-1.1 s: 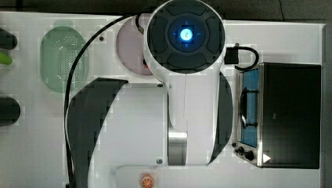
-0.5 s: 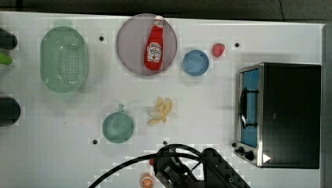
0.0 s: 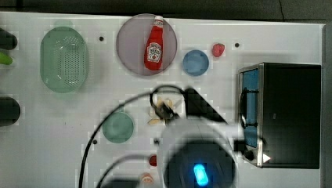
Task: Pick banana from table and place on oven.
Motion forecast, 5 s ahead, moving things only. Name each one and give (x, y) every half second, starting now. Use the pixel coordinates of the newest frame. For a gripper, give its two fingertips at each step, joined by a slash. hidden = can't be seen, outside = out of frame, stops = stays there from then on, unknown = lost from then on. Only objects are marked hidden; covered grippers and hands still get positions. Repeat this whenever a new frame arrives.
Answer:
peeled yellow banana: (161, 111) (161, 111) (161, 111) hidden hidden hidden hidden hidden hidden (245, 90) (300, 107)
gripper: (195, 142)/(171, 116) (181, 132)/(163, 113) (177, 121)/(160, 105) (172, 122)/(157, 106) (163, 123)/(152, 111) (160, 119)/(155, 113) (161, 105)/(155, 98) (170, 111)/(162, 101) (195, 109)/(186, 96) (246, 101)/(236, 91) (311, 125)/(302, 116)

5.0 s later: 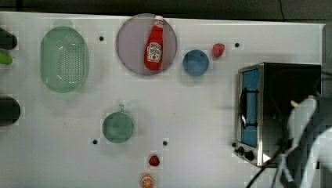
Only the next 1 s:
gripper: (314, 129)/(304, 120) (325, 140)/(308, 126) (313, 127)/(290, 108)

